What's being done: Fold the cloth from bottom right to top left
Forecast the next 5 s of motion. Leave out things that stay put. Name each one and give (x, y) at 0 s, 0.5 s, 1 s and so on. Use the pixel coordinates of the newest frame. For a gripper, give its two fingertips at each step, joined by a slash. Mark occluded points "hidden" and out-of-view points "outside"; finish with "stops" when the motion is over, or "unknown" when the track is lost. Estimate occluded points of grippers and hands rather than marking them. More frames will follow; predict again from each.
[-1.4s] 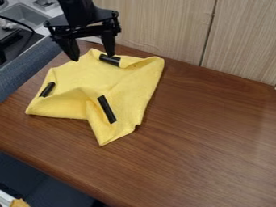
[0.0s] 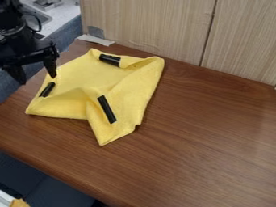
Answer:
yellow cloth with black tape: (100, 90) (100, 90) (100, 90) (99, 90) (98, 89) (107, 88) (118, 89) (126, 87) (124, 87) (120, 87) (119, 87)
black robot gripper: (23, 84)/(53, 78) (30, 89)/(55, 84) (36, 95)/(56, 91) (43, 96)/(54, 93) (44, 95)/(52, 93) (61, 63)/(70, 62) (109, 50)/(118, 48) (145, 77)/(153, 77) (146, 85)/(161, 85) (139, 88)/(162, 88) (133, 81)/(163, 81)

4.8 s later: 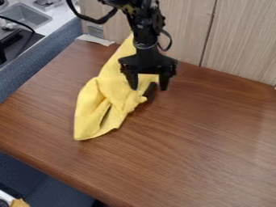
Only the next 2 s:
black robot gripper: (135, 90)/(163, 90) (130, 67)/(161, 67) (126, 53)/(159, 52) (124, 51)/(157, 50) (121, 48)/(154, 48)

